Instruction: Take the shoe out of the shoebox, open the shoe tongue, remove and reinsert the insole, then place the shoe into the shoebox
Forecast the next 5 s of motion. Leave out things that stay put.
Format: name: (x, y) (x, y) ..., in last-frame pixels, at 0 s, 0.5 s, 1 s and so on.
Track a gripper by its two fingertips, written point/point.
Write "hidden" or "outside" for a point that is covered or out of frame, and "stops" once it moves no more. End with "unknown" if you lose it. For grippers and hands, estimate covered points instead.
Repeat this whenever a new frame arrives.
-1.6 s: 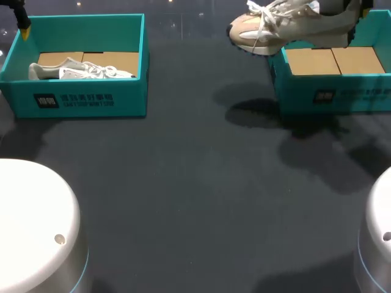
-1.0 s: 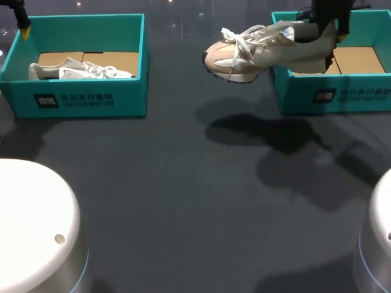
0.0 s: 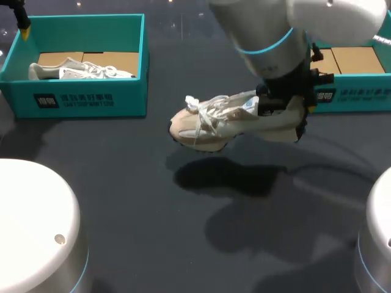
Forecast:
white and beige sneaker: (238, 121) (223, 140) (208, 159) (196, 179) (193, 188) (195, 188) (197, 186) stops
robot's right gripper: (302, 110)/(308, 109) (275, 133)/(282, 133) (274, 143)/(280, 142) (255, 170)/(261, 169) (250, 180)/(256, 179) (253, 181)/(259, 181) (252, 182)/(261, 181) (236, 175)/(269, 171) (240, 168)/(273, 154) (267, 169)/(296, 151) (278, 176)/(294, 153)

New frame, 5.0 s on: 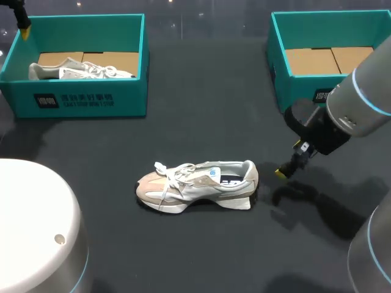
robot's right gripper: (278, 176)/(294, 153) (299, 182)/(298, 158) (302, 187)/(300, 161) (307, 189)/(306, 162) (304, 188)/(303, 160) (290, 189)/(290, 161) (274, 194)/(277, 166) (264, 198)/(267, 171) (251, 202)/(253, 174) (244, 201)/(246, 174) (240, 202)/(242, 174)

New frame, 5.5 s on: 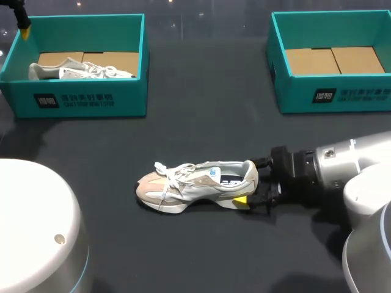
robot's left gripper: (22, 38)/outside (22, 38)/outside (22, 38)/outside (22, 38)/outside (33, 42)/outside (51, 51)/(15, 62) (85, 70)/(59, 91) (88, 73)/(81, 99) (101, 92)/(113, 115) (98, 99)/(127, 115) (122, 124)/(161, 129)

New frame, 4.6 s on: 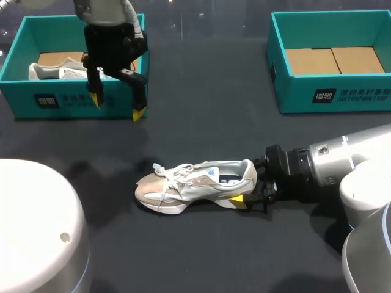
robot's left gripper: (102, 104)/(134, 117) (127, 131)/(167, 132) (142, 136)/(180, 138) (163, 147)/(201, 149) (177, 150)/(213, 153) (188, 160)/(224, 163) (193, 166)/(228, 171) (190, 169)/(224, 174) (181, 171)/(214, 179) (180, 172)/(212, 179) (188, 173)/(203, 176)

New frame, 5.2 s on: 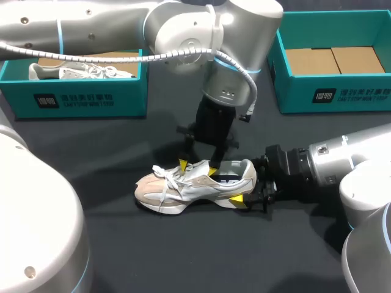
robot's left gripper: (187, 171)/(204, 175) (194, 171)/(205, 174) (195, 172)/(198, 173) (189, 166)/(190, 167) (163, 166)/(165, 166) (149, 178)/(150, 178) (135, 183)/(145, 183) (127, 182)/(143, 183) (136, 169)/(152, 170) (145, 133)/(159, 137) (174, 119)/(174, 119)

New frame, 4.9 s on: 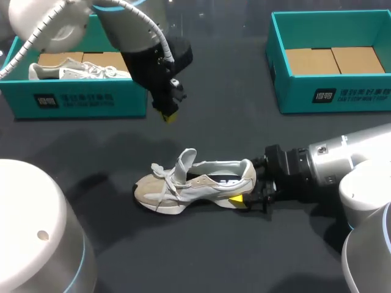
robot's left gripper: (169, 120)/(171, 121) (182, 110)/(183, 110) (203, 130)/(203, 130) (207, 151)/(207, 152) (213, 160)/(213, 160) (222, 166)/(222, 166) (224, 172)/(224, 172) (226, 177)/(226, 177) (221, 187)/(221, 187) (213, 192)/(213, 192) (209, 189)/(207, 198)

